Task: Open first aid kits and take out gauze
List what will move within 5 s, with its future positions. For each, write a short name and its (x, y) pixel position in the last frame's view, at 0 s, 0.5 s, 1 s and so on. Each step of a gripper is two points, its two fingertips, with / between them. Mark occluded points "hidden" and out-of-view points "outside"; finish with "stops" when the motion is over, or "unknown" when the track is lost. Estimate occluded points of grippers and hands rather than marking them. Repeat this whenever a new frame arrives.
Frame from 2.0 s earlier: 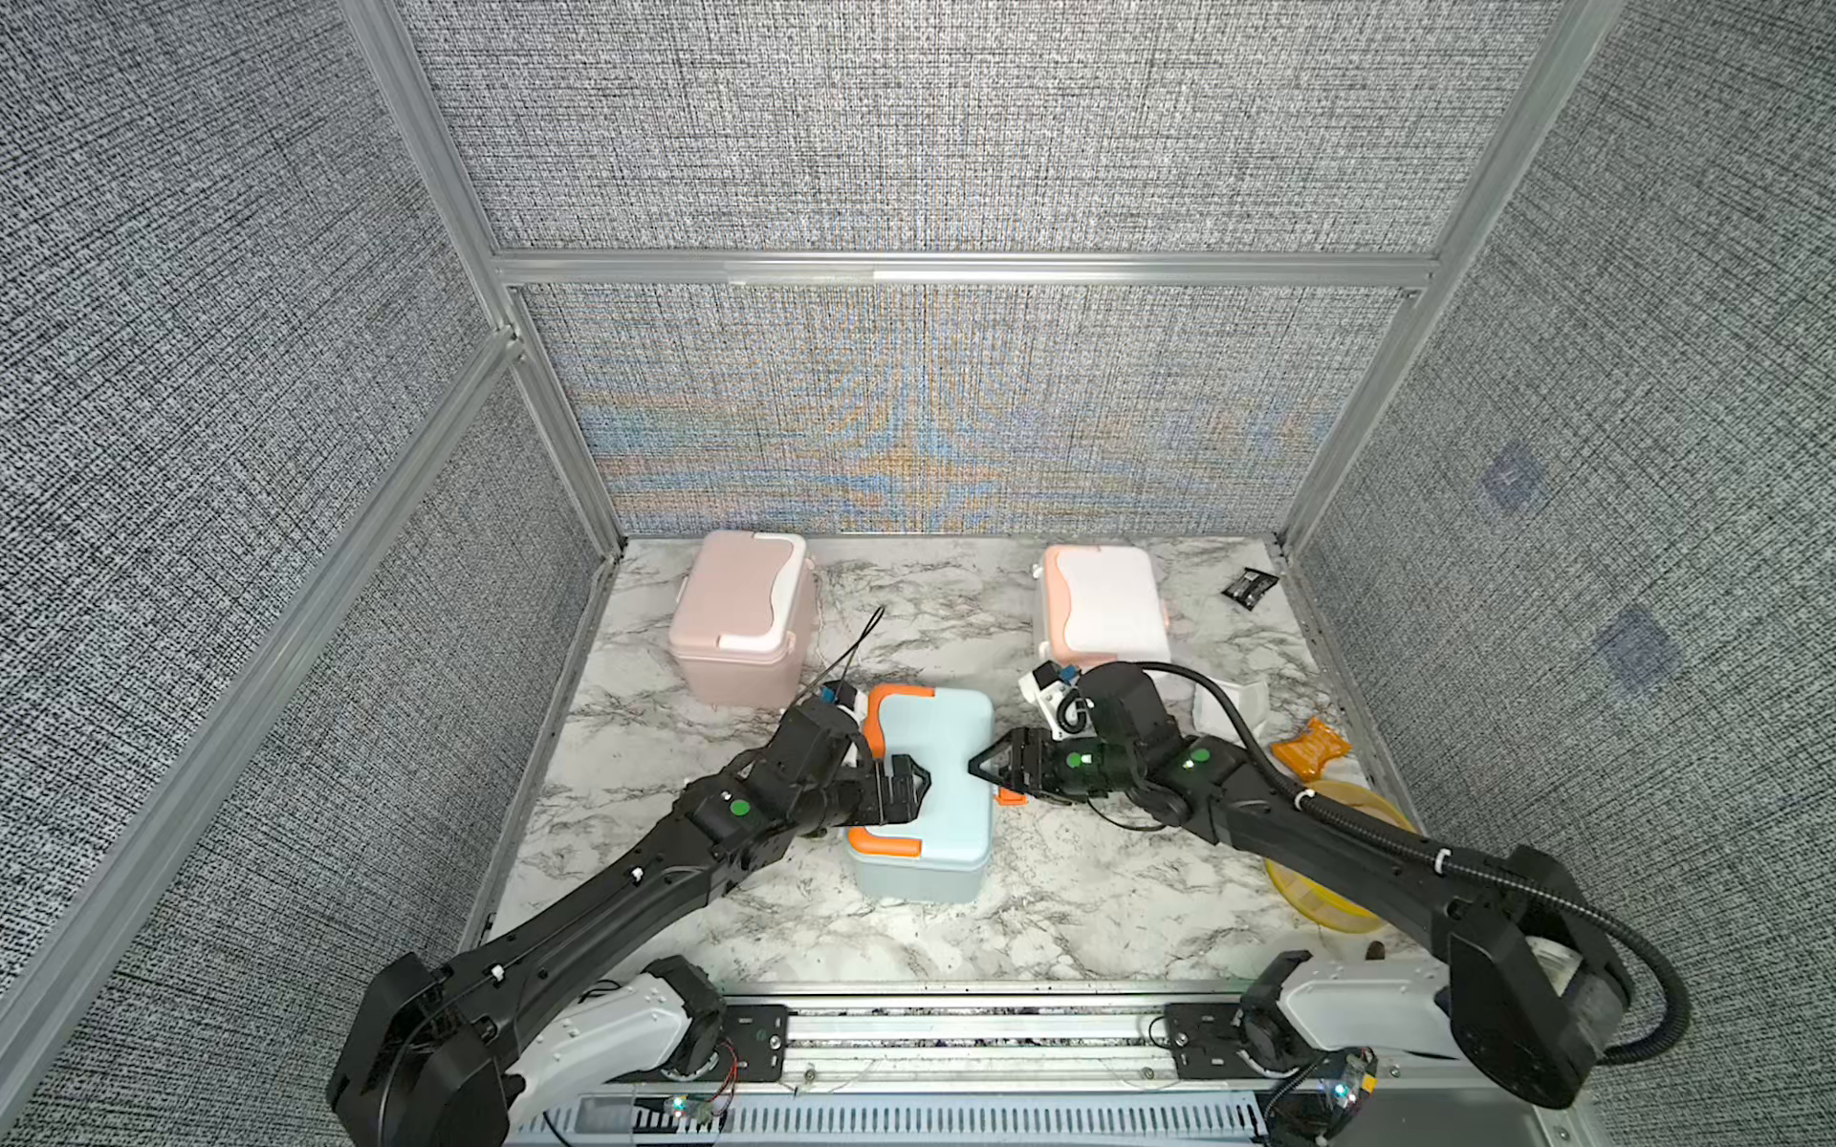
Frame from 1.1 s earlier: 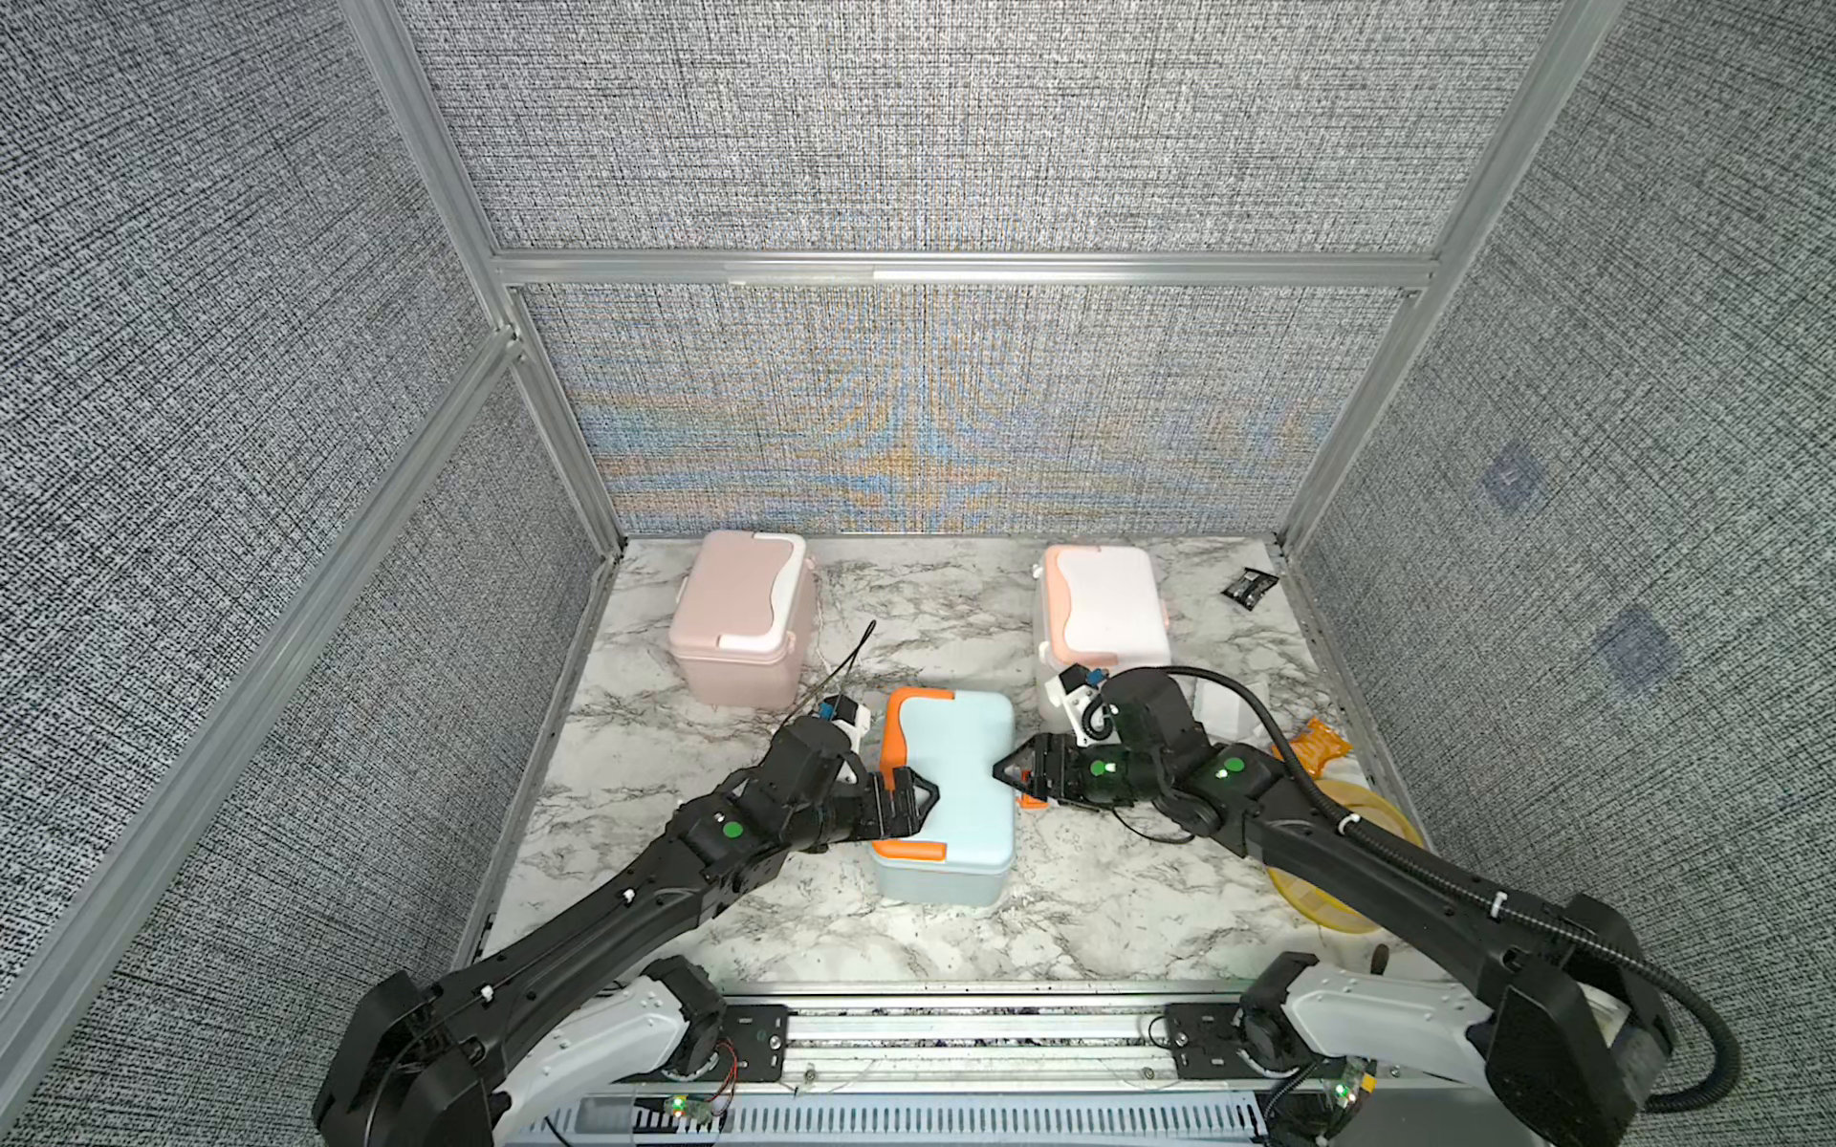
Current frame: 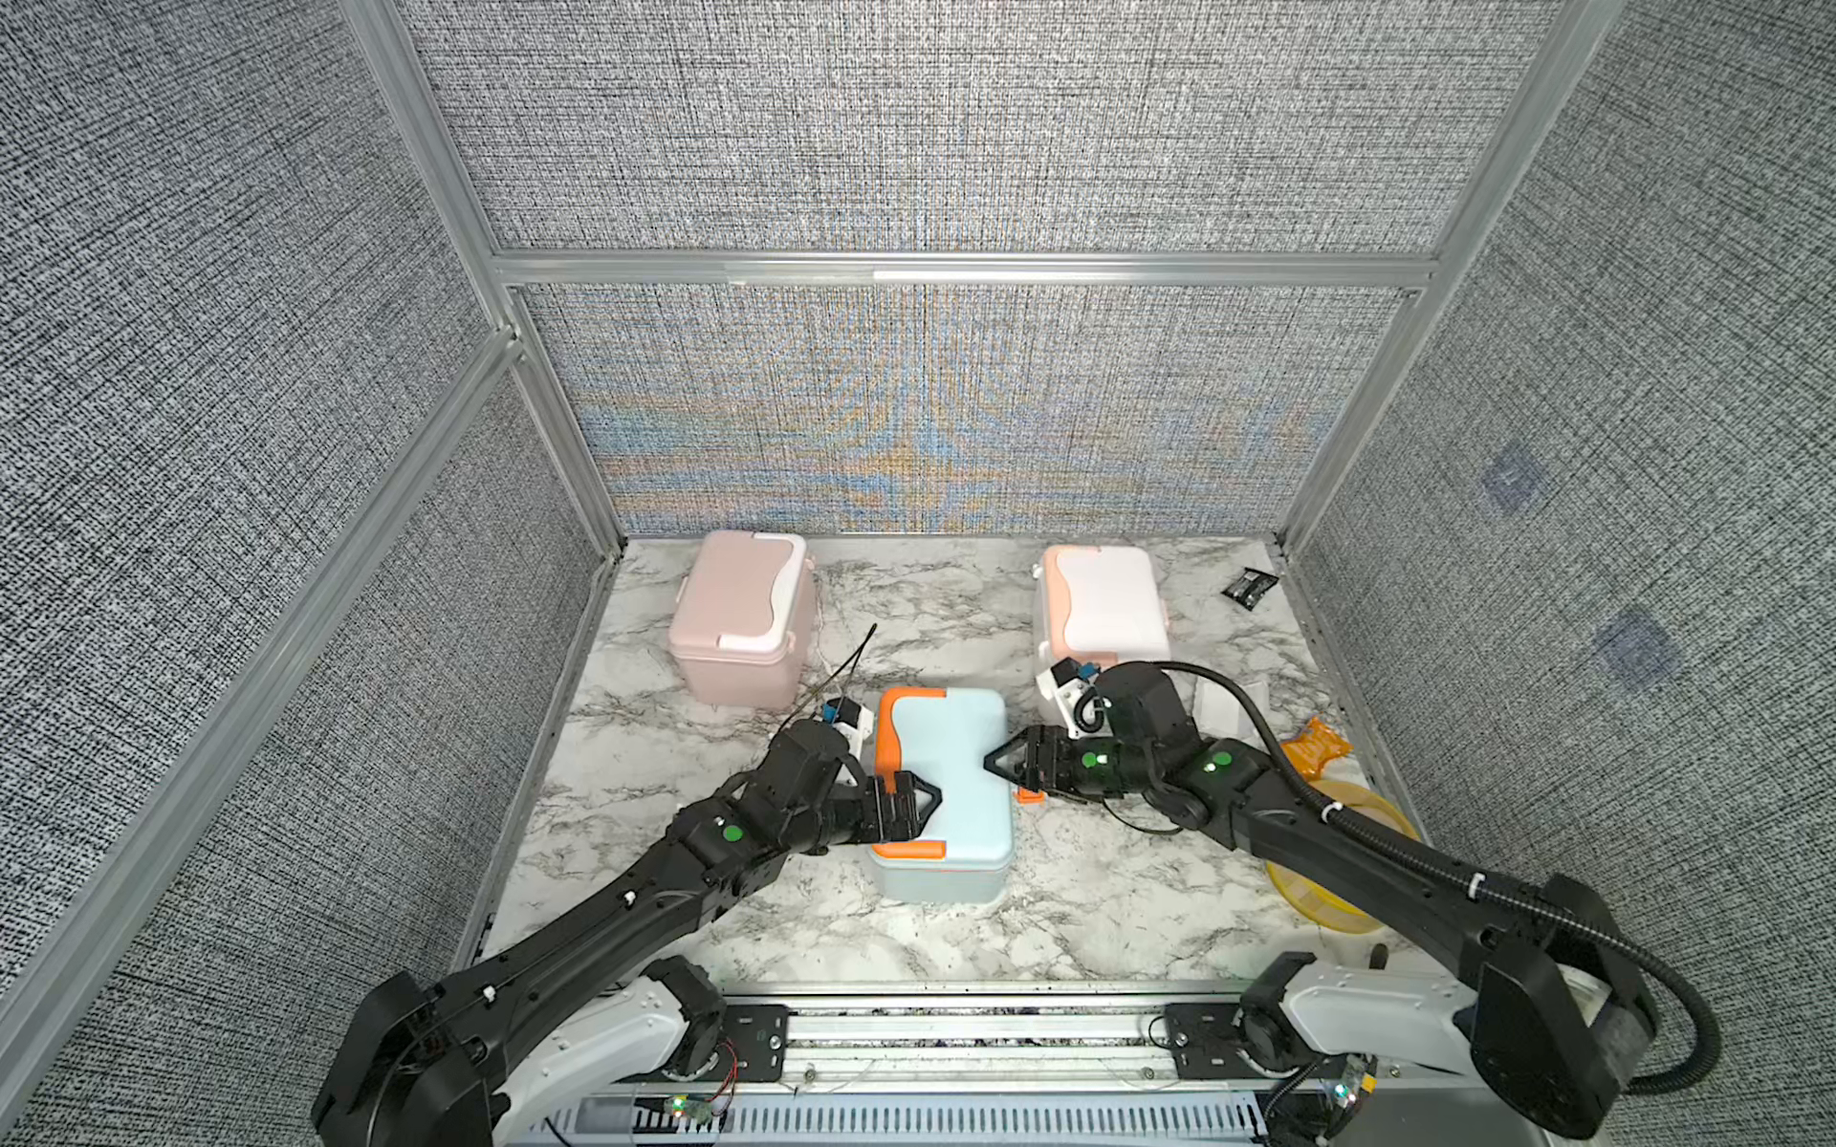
light blue first aid kit: (941, 794) (958, 792) (970, 788) (969, 784) (974, 794) stops
robot's left gripper: (877, 802)/(940, 798) (886, 796)/(947, 790) (892, 775)/(950, 773) (836, 747)/(899, 744) (790, 734)/(856, 728) (810, 769)/(873, 761) (876, 786)/(937, 782) (898, 781)/(958, 776) stops
robot's right gripper: (984, 764)/(1011, 773) (991, 759)/(1016, 769) (996, 742)/(1017, 751) (946, 732)/(964, 737) (853, 757)/(876, 754) (977, 729)/(1006, 727) (1036, 759)/(1065, 771) (1021, 755)/(1047, 768) stops

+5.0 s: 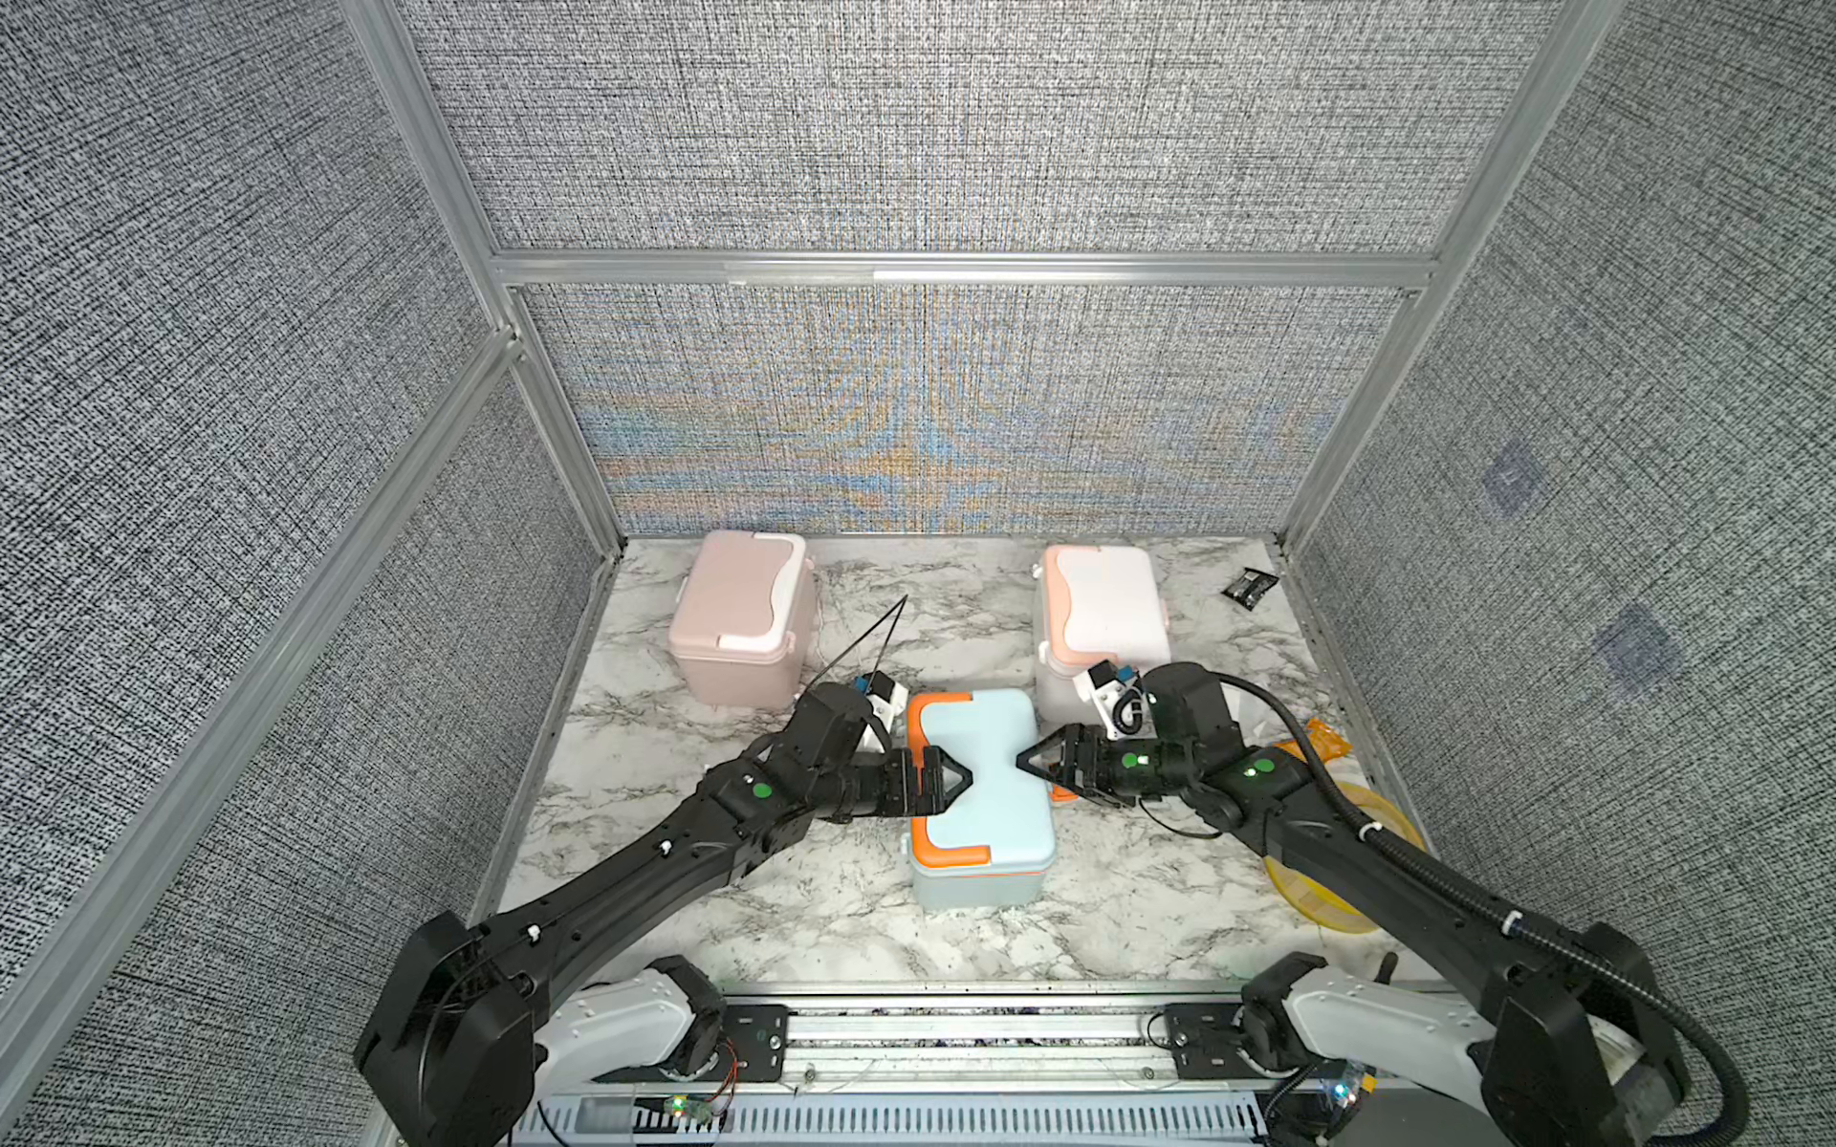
light blue first aid kit: (978, 800) (1013, 786) (1021, 786) (1000, 796) (978, 806) (967, 809) (967, 809) (964, 809) (941, 805) stops
white gauze packet: hidden (990, 829) (1001, 832) (1002, 834) (1004, 837) (1001, 837) (1001, 837) (996, 837) (960, 832) stops
robot's left gripper: (910, 784)/(971, 779) (946, 771)/(1001, 766) (893, 729)/(945, 723) (850, 719)/(894, 703) (819, 716)/(865, 699) (816, 722)/(869, 713) (899, 768)/(955, 768) stops
robot's right gripper: (1016, 762)/(1042, 775) (1020, 740)/(1041, 751) (997, 723)/(1017, 730) (912, 731)/(941, 731) (874, 756)/(918, 750) (1043, 762)/(1095, 766) (1079, 803)/(1138, 818) (1051, 808)/(1099, 829) (1008, 785)/(1048, 806) (1033, 795)/(1083, 816) (1009, 778)/(1051, 799)

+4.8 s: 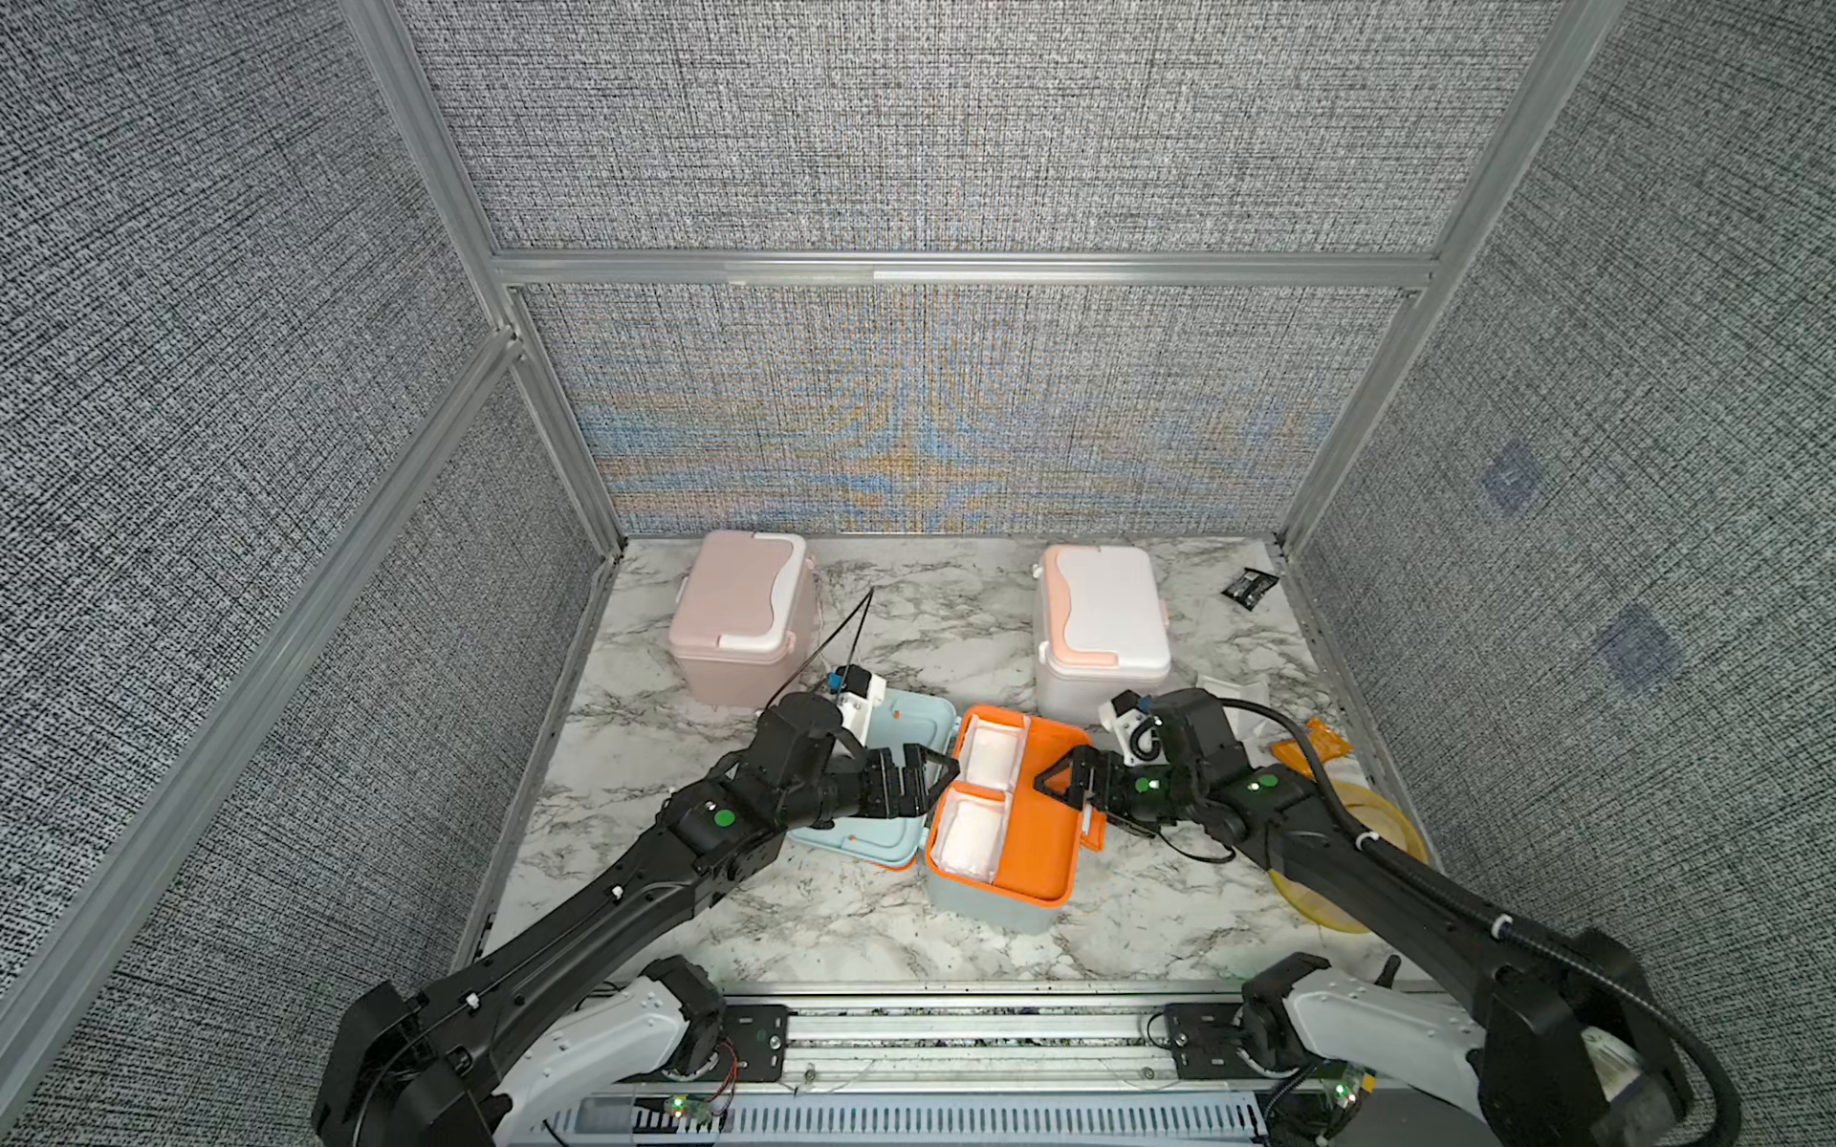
white gauze packet: (993, 754) (950, 746) (950, 746) (950, 746) (950, 741) (953, 728) (1061, 718) (1139, 766) stops
robot's right gripper: (1035, 784)/(1083, 806) (1013, 757)/(1058, 777) (1012, 739)/(1046, 738) (969, 730)/(990, 727) (975, 736)/(976, 736) (981, 714)/(982, 714) (1078, 693)/(1078, 693) (1175, 760)/(1176, 760) (1168, 762)/(1169, 762) (1167, 761)/(1169, 762) (1161, 748)/(1190, 756)

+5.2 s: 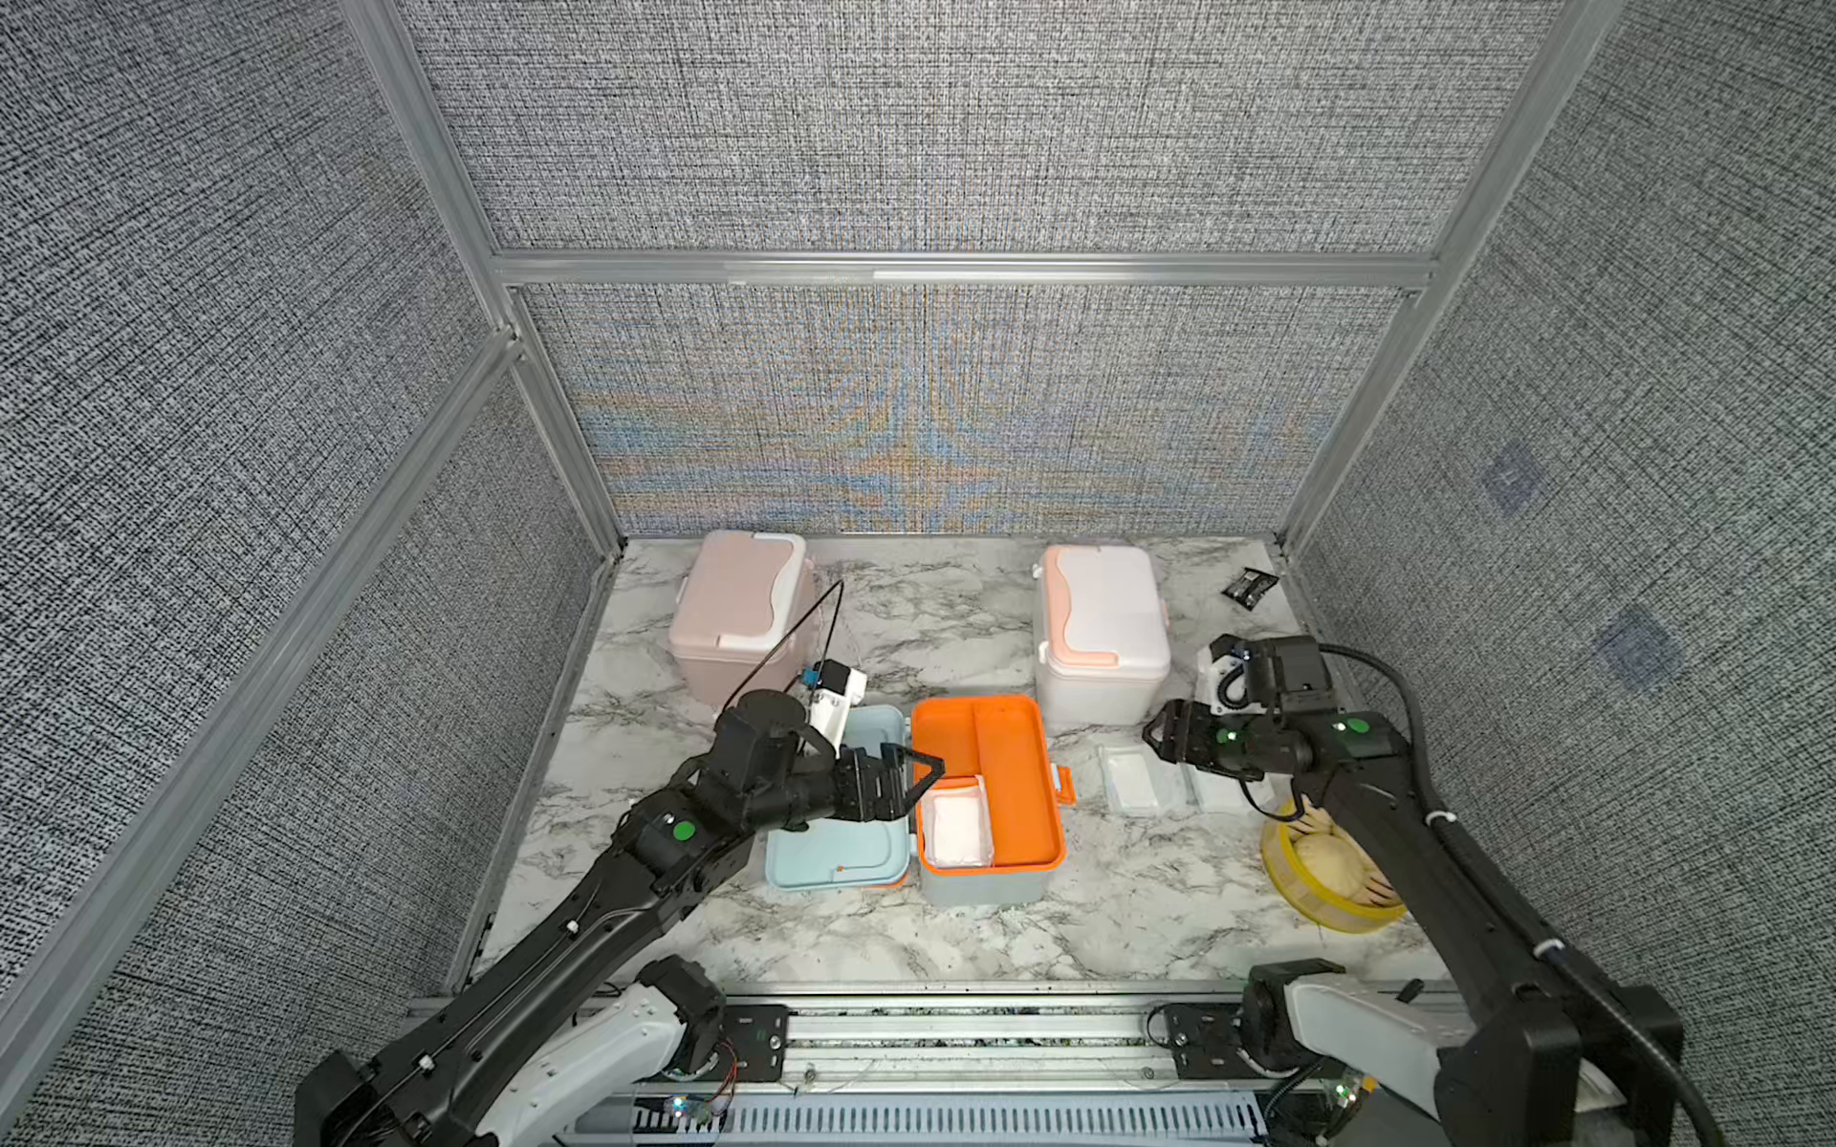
white gauze packet: (958, 826) (958, 826) (958, 826) (958, 828) (961, 829) (1006, 806) (1053, 801) (1112, 866) (1138, 886) stops
robot's left gripper: (885, 766)/(941, 767) (872, 777)/(924, 787) (865, 794)/(922, 797) (868, 802)/(924, 803) (867, 801)/(923, 802) (871, 797)/(927, 798) (875, 788)/(932, 789) (879, 784)/(936, 784) (884, 779)/(942, 780) (888, 756)/(948, 758) (873, 721)/(939, 725)
robot's right gripper: (1144, 734)/(1189, 746) (1082, 764)/(1135, 765) (1001, 796)/(1056, 783) (979, 800)/(1008, 792) (987, 801)/(988, 800) (999, 770)/(1000, 770) (1103, 772)/(1104, 772) (1157, 843)/(1158, 843) (1160, 845)/(1161, 845) (1138, 828)/(1194, 824) (1086, 797)/(1157, 788)

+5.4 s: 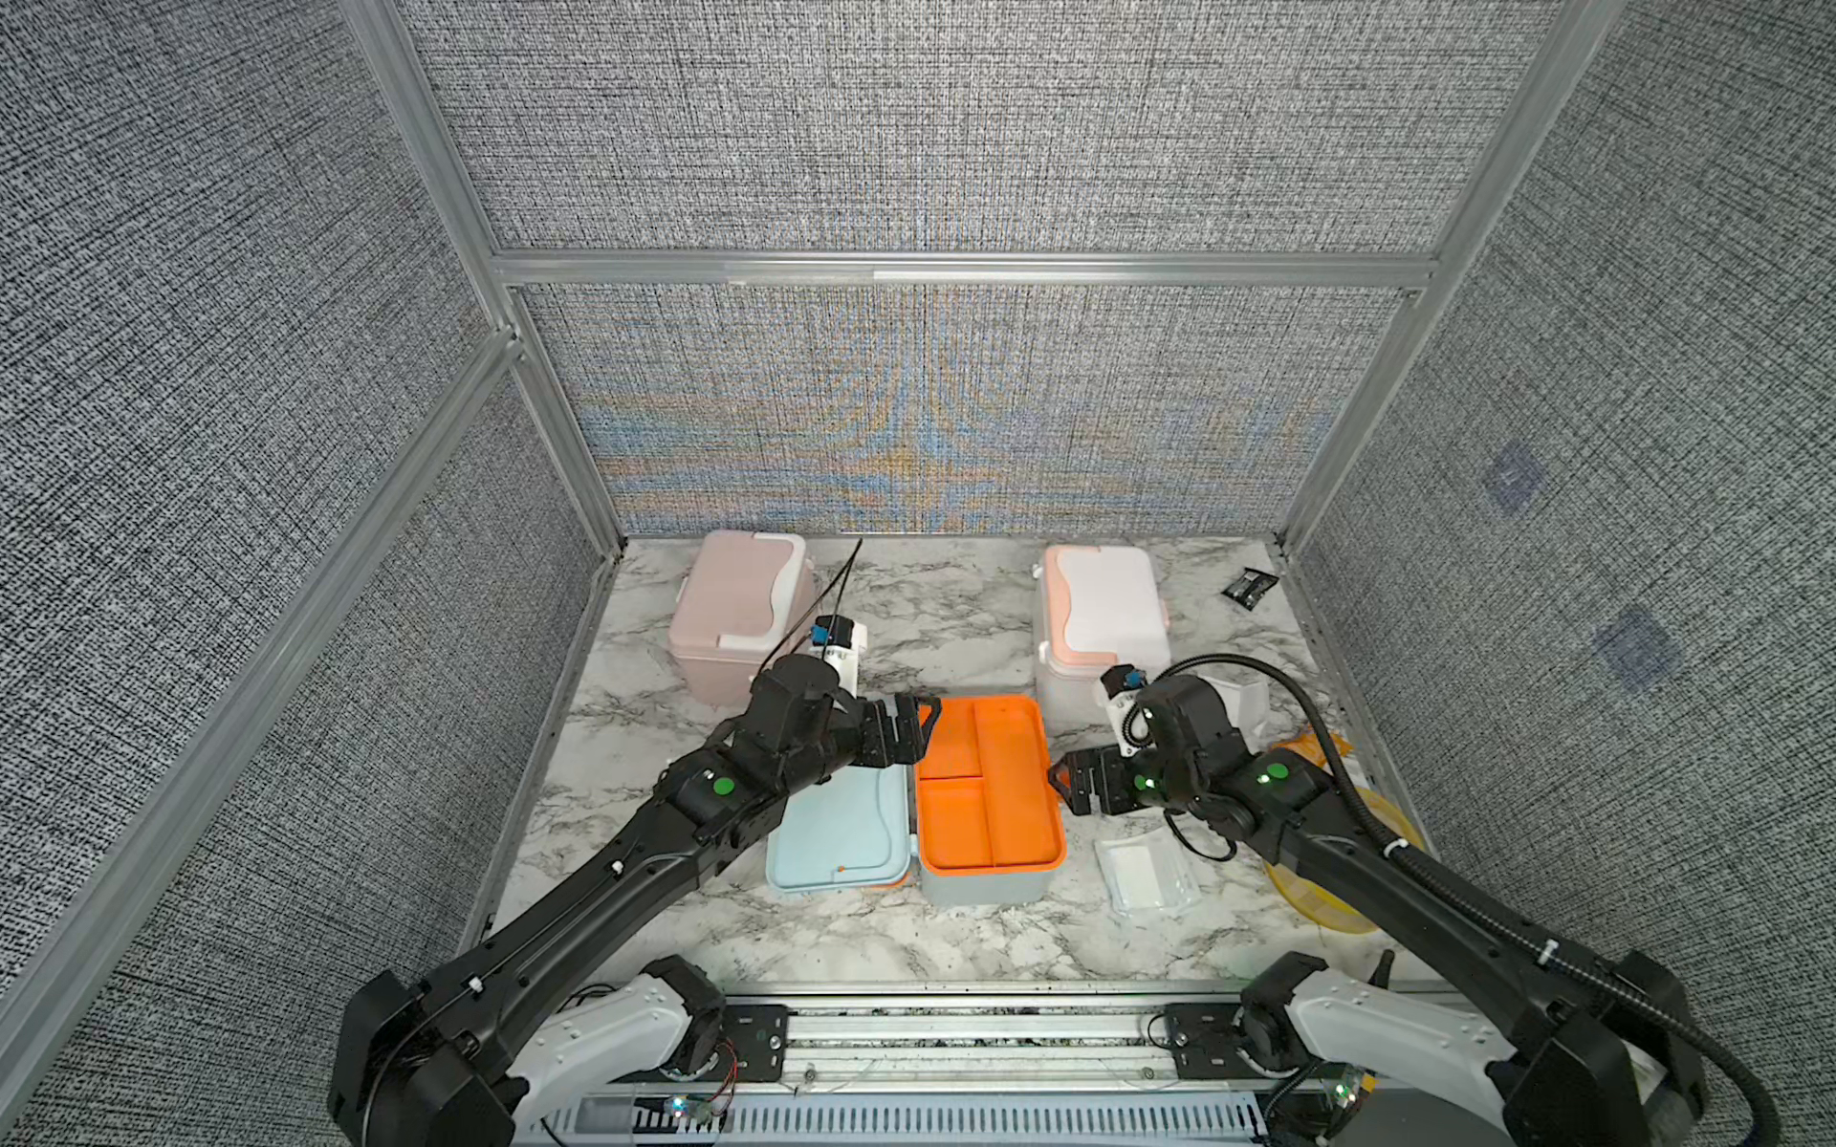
orange divided tray: (987, 783) (987, 783) (987, 783) (987, 783) (987, 783) (984, 788) (991, 777) (1013, 760) (1145, 759) (1161, 753) (1083, 743)
robot's left gripper: (868, 702)/(937, 704) (880, 724)/(947, 727) (869, 746)/(934, 753) (870, 764)/(932, 768) (867, 774)/(926, 776) (868, 773)/(927, 775) (868, 768)/(926, 770) (857, 759)/(915, 763) (807, 733)/(869, 745) (765, 740)/(824, 752) (831, 753)/(897, 751)
robot's right gripper: (1050, 776)/(1112, 765) (1057, 758)/(1120, 750) (994, 751)/(1046, 735) (965, 747)/(1001, 739) (966, 756)/(980, 754) (977, 751)/(978, 751) (980, 728)/(980, 728) (995, 713)/(996, 713) (1135, 698)/(1135, 698) (1229, 724)/(1230, 724) (1058, 680)/(1059, 680)

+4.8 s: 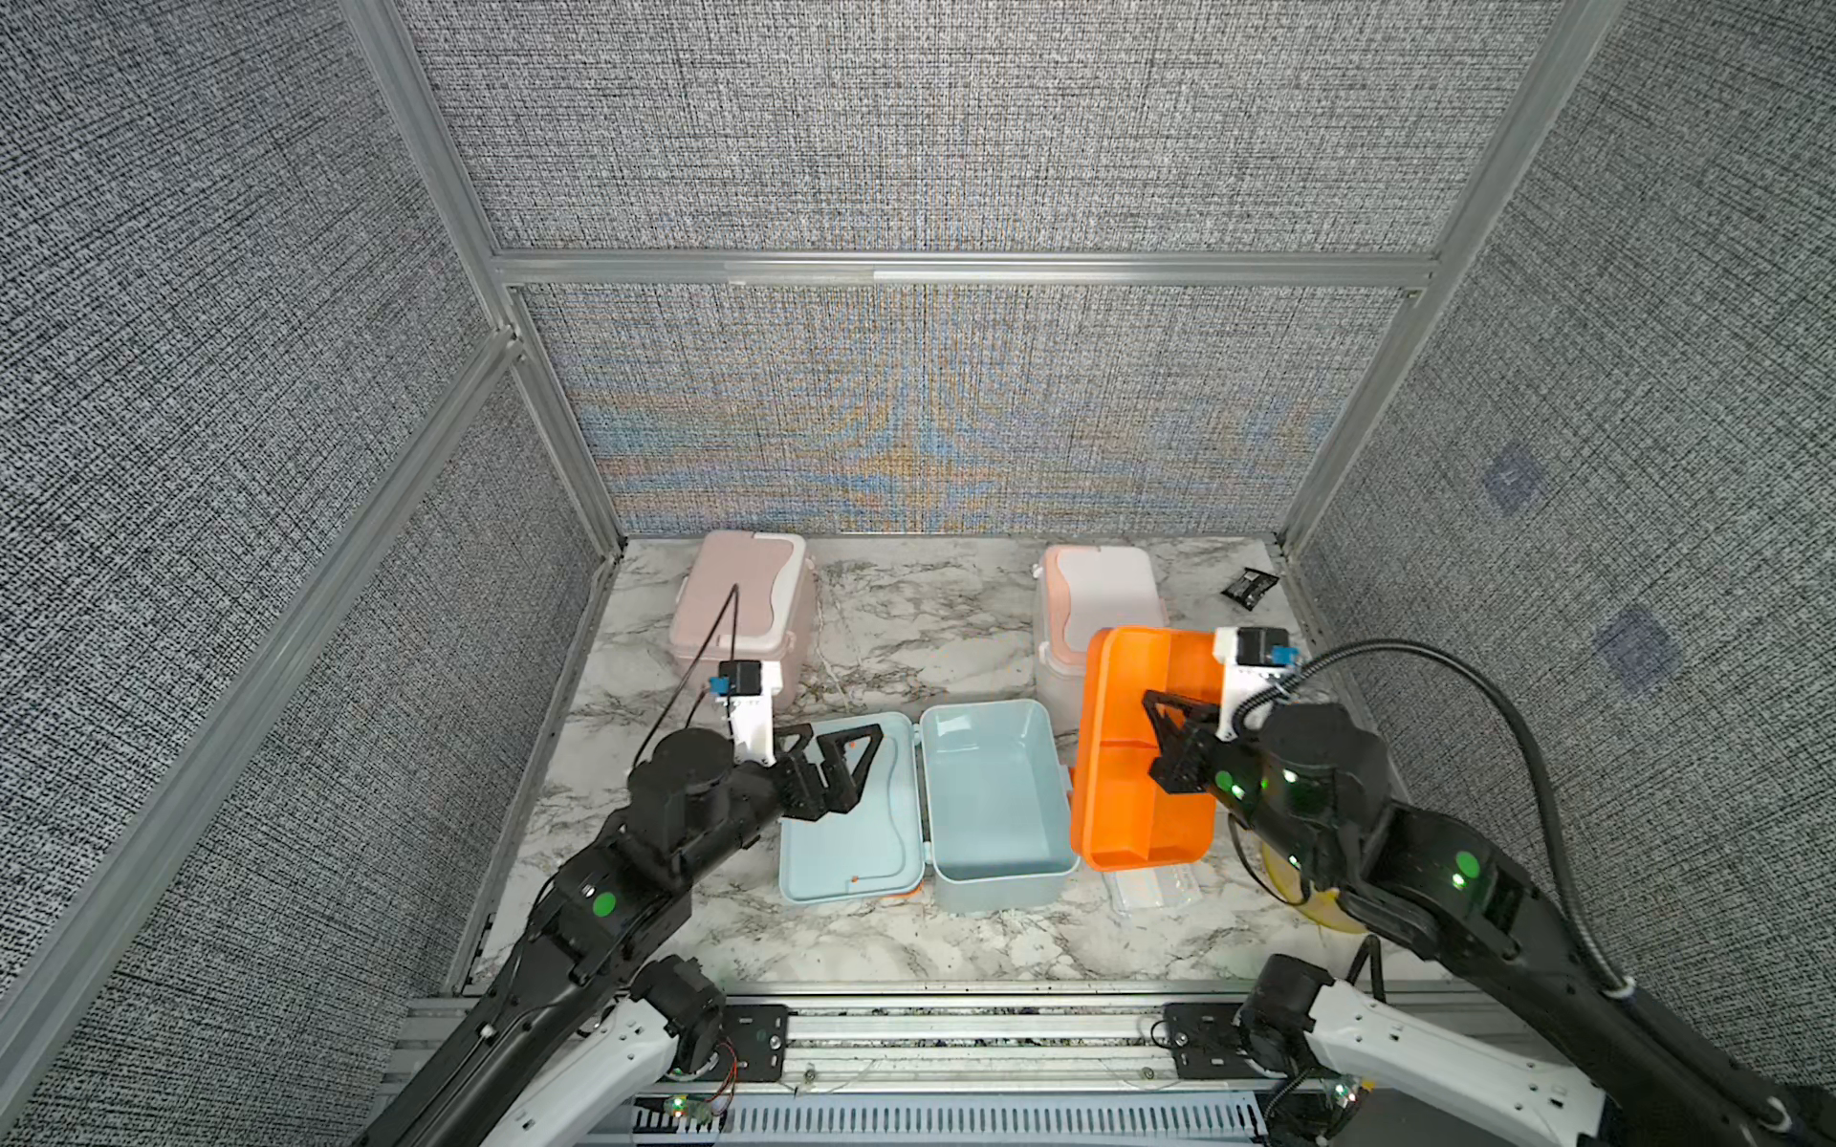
orange divided tray: (1150, 748) (1011, 742) (994, 764) (1000, 785) stops
robot's left gripper: (813, 729)/(878, 731) (784, 774)/(849, 770) (743, 799)/(812, 787) (745, 804)/(815, 790) (747, 805)/(817, 791) (747, 805)/(817, 791) (743, 799)/(813, 776) (784, 805)/(834, 772) (819, 782)/(852, 751) (832, 750)/(858, 718) (858, 727)/(883, 697)
robot's right gripper: (1145, 696)/(1146, 696) (983, 697)/(984, 697) (981, 731)/(981, 731) (992, 747)/(993, 747) (992, 754)/(992, 754) (982, 756)/(997, 756) (967, 739)/(1040, 738) (1036, 743)/(1104, 751) (1038, 766)/(1095, 779) (1025, 766)/(1075, 783) (1014, 765)/(1059, 787)

